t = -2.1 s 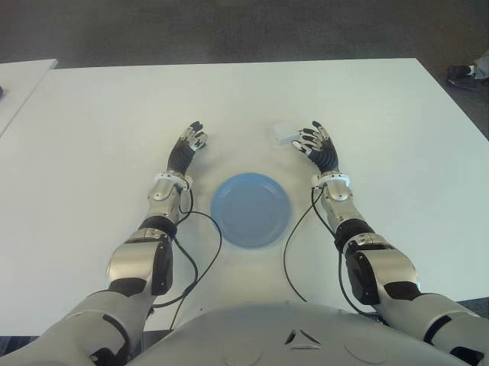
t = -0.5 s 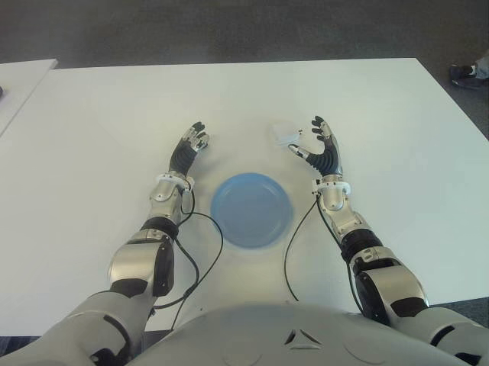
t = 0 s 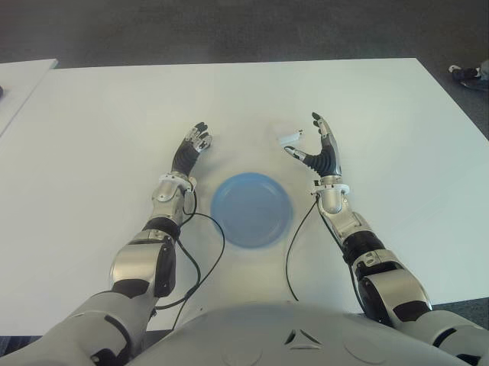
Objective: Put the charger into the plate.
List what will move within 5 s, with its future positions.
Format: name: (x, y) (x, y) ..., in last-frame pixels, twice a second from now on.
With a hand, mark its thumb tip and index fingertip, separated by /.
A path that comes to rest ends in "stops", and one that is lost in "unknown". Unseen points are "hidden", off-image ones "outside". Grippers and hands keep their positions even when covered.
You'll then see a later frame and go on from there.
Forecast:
white charger: (286, 133) (286, 133) (286, 133) (286, 133) (286, 133) (286, 133) (287, 133) (292, 132) (304, 133) (318, 136) (324, 148)
left robot hand: (210, 137)/(202, 123) (212, 138)/(204, 124) (213, 138)/(206, 124) (216, 138)/(210, 124) stops
right robot hand: (285, 148)/(313, 114) (283, 149)/(312, 112) (272, 146)/(293, 104) (263, 140)/(274, 97) (259, 143)/(268, 104) (258, 147)/(266, 112) (263, 149)/(272, 117) (269, 147)/(280, 117) (280, 147)/(290, 117) (294, 150)/(302, 119) (302, 164)/(306, 130)

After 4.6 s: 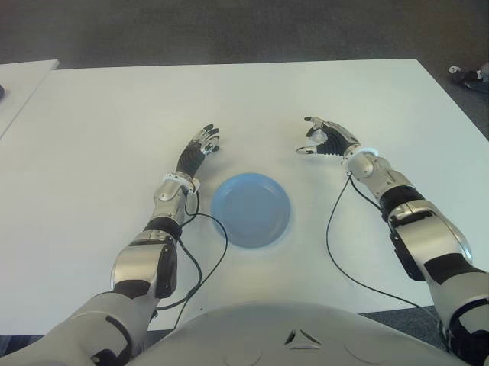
white charger: (321, 136) (325, 151) (329, 165) (330, 171) (330, 176) (331, 181) (334, 177) (329, 175) stops
right robot hand: (297, 151)/(305, 119) (303, 168)/(307, 133) (309, 185)/(309, 146) (308, 189)/(309, 150) (308, 193)/(309, 153) (307, 197)/(309, 156) (312, 192)/(321, 149) (322, 175)/(336, 136) (321, 176)/(334, 138) (320, 178)/(331, 140) (316, 182)/(325, 148)

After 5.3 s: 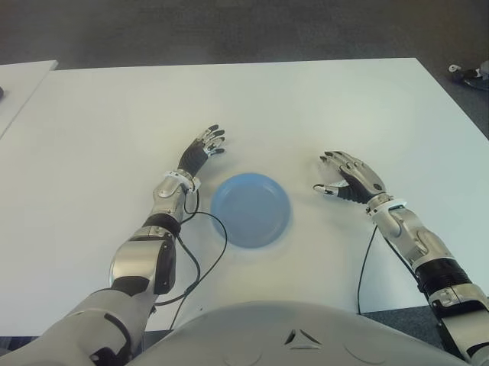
white charger: (329, 175) (329, 175) (328, 173) (327, 169) (329, 166) (330, 165) (329, 166) (333, 167) (336, 168) stops
right robot hand: (313, 187)/(320, 157) (308, 188)/(316, 159) (307, 186)/(315, 157) (309, 181)/(317, 150) (311, 177)/(321, 147) (313, 175)/(322, 145) (311, 178)/(319, 147) (314, 182)/(321, 149) (317, 185)/(324, 149) (317, 185)/(326, 149) (318, 186)/(329, 148)

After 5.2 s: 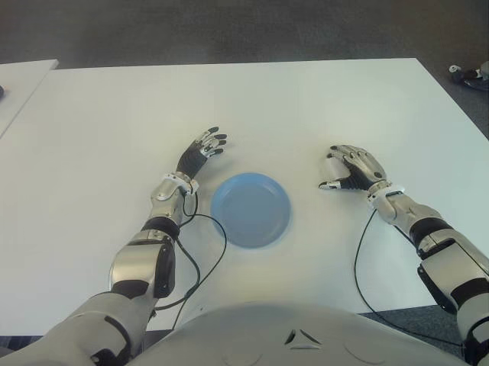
white charger: (338, 169) (339, 169) (339, 169) (339, 169) (341, 150) (337, 133) (317, 135) (284, 148) (258, 158) (244, 166) (244, 167)
right robot hand: (319, 186)/(330, 148) (319, 185)/(331, 146) (319, 185)/(330, 146) (319, 185)/(329, 146) (320, 170)/(328, 125) (316, 157)/(323, 105) (296, 161)/(300, 107) (266, 176)/(266, 121) (241, 186)/(241, 133) (227, 193)/(228, 141) (226, 194)/(227, 143)

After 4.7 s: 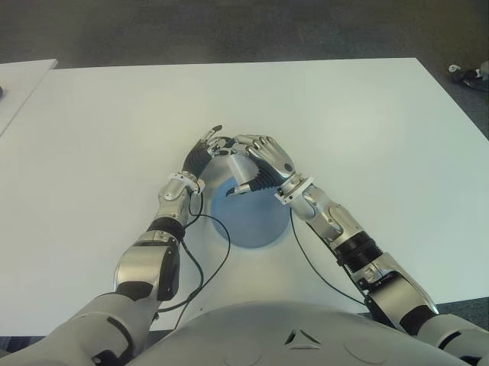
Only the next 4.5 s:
white charger: (244, 167) (244, 167) (249, 194) (240, 216) stops
left robot hand: (224, 142)/(222, 127) (223, 141)/(222, 127) (221, 140)/(219, 126) (221, 140)/(222, 128) (222, 140)/(223, 129) (222, 140)/(223, 129) (221, 140)/(223, 129) (221, 140)/(222, 128) (220, 140)/(217, 125) (216, 138)/(212, 125)
right robot hand: (227, 194)/(228, 143) (226, 194)/(227, 144) (229, 185)/(228, 141) (231, 180)/(231, 136) (235, 179)/(235, 130) (250, 168)/(257, 122) (293, 140)/(316, 115) (288, 152)/(308, 128) (284, 155)/(305, 127) (285, 155)/(305, 127)

